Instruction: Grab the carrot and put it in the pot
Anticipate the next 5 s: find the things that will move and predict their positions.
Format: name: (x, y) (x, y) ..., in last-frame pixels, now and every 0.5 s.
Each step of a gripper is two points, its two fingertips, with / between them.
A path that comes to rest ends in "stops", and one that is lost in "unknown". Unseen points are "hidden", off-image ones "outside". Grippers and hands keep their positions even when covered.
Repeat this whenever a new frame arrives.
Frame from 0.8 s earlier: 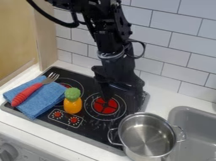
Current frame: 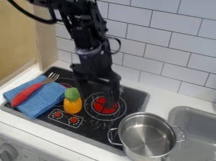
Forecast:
orange toy carrot with green top: (73, 101) (73, 101) (73, 101) (73, 101) (73, 101) (73, 101) (76, 103) (100, 106) (124, 110) (132, 119) (140, 129)
black robot gripper: (82, 97)/(110, 108) (74, 81)/(101, 91) (65, 77)/(91, 84) (61, 86)/(87, 93) (59, 96)/(85, 103) (63, 102)/(82, 107) (66, 104)/(85, 108) (89, 105)/(109, 111) (112, 106)/(133, 114) (121, 115)/(142, 125) (129, 124)/(150, 136)

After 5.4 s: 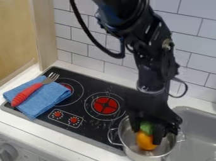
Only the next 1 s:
black robot gripper: (136, 131)/(157, 144) (133, 134)/(158, 148) (133, 129)/(164, 144)

